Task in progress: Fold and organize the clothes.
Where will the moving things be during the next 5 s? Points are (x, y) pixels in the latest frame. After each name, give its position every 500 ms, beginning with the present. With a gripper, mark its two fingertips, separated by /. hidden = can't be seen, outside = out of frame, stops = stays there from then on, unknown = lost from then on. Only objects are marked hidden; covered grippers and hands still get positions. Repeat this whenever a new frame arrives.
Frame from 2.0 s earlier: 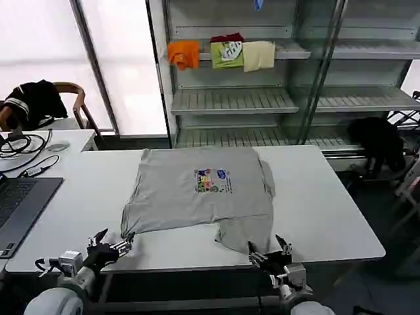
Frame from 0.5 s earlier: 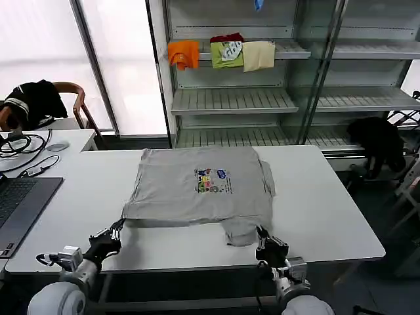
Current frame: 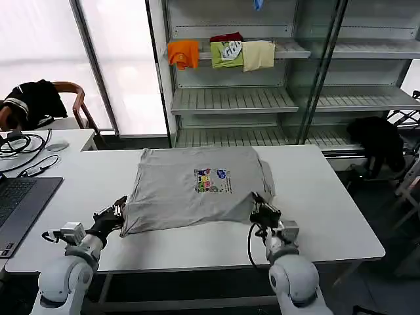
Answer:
gray printed shirt: (200, 186) (197, 184) (197, 184) (197, 184) (198, 179) (200, 175) stops
robot's left gripper: (114, 197)/(136, 197) (110, 209)/(133, 211) (129, 236)/(129, 236) (129, 236)/(129, 236) (121, 215)/(121, 215) (127, 185)/(127, 185) (131, 177)/(131, 177) (121, 176)/(142, 178) (118, 179)/(139, 182) (120, 192)/(141, 196) (131, 198)/(132, 198)
robot's right gripper: (252, 179)/(252, 179) (252, 169)/(252, 169) (251, 170)/(251, 170) (249, 171)/(249, 171) (249, 163)/(249, 163) (249, 157)/(249, 157) (249, 161)/(249, 161) (241, 157)/(261, 157) (248, 161)/(269, 160) (257, 183)/(275, 182) (266, 188)/(266, 188)

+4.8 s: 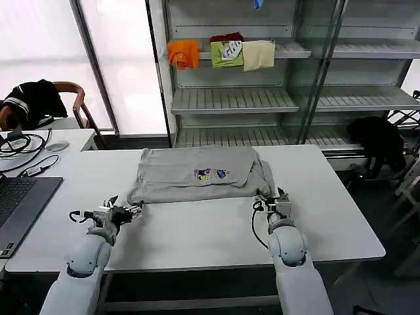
gray printed shirt: (201, 175) (201, 175) (202, 177) (201, 183) (198, 199) (198, 210) stops
robot's left gripper: (130, 197)/(131, 197) (132, 200)/(132, 200) (132, 199)/(132, 199) (126, 203)/(126, 203) (108, 229)/(108, 229) (86, 247)/(112, 246) (83, 238)/(110, 236) (104, 194)/(128, 194) (126, 171)/(147, 173) (128, 171)/(146, 173) (129, 173)/(144, 174)
robot's right gripper: (268, 187)/(268, 187) (265, 190)/(265, 190) (264, 194)/(264, 194) (264, 200)/(264, 200) (273, 218)/(273, 218) (260, 240)/(284, 237) (266, 219)/(292, 217) (244, 170)/(267, 167) (236, 155)/(254, 152) (234, 156)/(252, 155) (238, 160)/(255, 159)

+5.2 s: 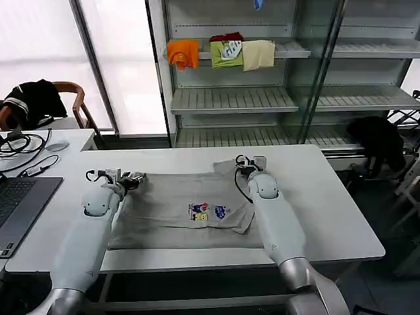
gray printed shirt: (196, 209) (194, 209) (193, 208) (192, 210) (192, 216) (193, 220) (194, 221) (194, 222) (194, 222) (180, 220) (122, 214)
robot's left gripper: (137, 174)/(138, 174) (140, 175)/(140, 175) (138, 172)/(138, 172) (132, 168)/(132, 168) (128, 185)/(128, 185) (123, 204)/(123, 204) (110, 209)/(131, 211) (108, 217)/(126, 219) (120, 222)/(120, 222) (122, 218)/(122, 218) (51, 188)/(51, 188)
robot's right gripper: (247, 162)/(247, 162) (243, 163)/(243, 163) (244, 154)/(244, 154) (249, 161)/(249, 161) (256, 184)/(256, 184) (257, 199)/(257, 199) (261, 212)/(284, 209) (275, 200)/(299, 198) (276, 186)/(302, 185) (277, 183)/(303, 182) (274, 183)/(300, 182)

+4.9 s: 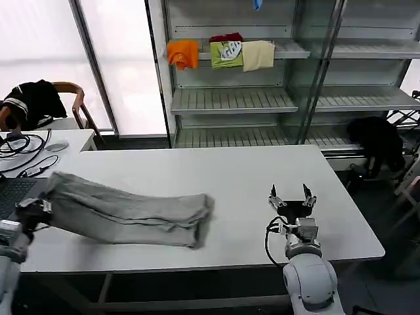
gray printed shirt: (123, 214) (117, 215) (143, 218) (142, 219) (142, 221) (142, 221) (143, 221) (143, 221) (138, 220) (124, 216) (109, 212)
robot's left gripper: (71, 195)/(71, 195) (48, 182)/(48, 182) (128, 192)/(128, 192) (150, 198)/(173, 207) (167, 192)/(191, 200) (116, 197)/(139, 200) (106, 214)/(106, 214) (111, 218)/(111, 218) (106, 212)/(106, 212) (41, 177)/(41, 177) (71, 178)/(72, 178)
robot's right gripper: (276, 182)/(301, 181) (274, 188)/(299, 187) (278, 193)/(303, 193) (276, 193)/(301, 193) (272, 194)/(296, 194) (272, 195)/(296, 195) (272, 198)/(296, 197) (273, 198)/(297, 197) (273, 198)/(297, 197) (271, 201)/(295, 199) (273, 205)/(297, 204)

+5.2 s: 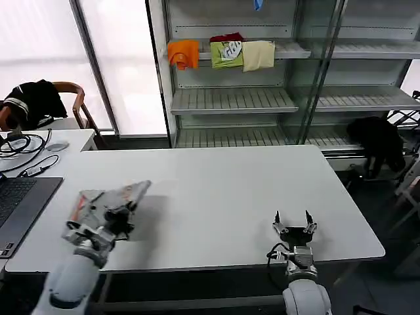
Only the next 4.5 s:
gray printed shirt: (104, 210) (160, 205) (180, 207) (182, 207) (182, 207) (200, 208) (217, 209) (221, 210) stops
robot's left gripper: (115, 195)/(116, 196) (185, 193)/(188, 195) (212, 182)/(233, 188) (201, 174)/(224, 179) (181, 175)/(203, 177) (174, 179)/(197, 181) (175, 184)/(199, 187) (170, 183)/(193, 186) (127, 184)/(148, 181) (108, 192)/(129, 188)
robot's right gripper: (278, 208)/(302, 207) (278, 203)/(302, 203) (263, 195)/(286, 194) (225, 196)/(244, 198) (217, 207)/(217, 207) (222, 208)/(222, 208) (245, 202)/(264, 207) (274, 197)/(297, 196) (312, 196)/(338, 193) (311, 195)/(336, 192)

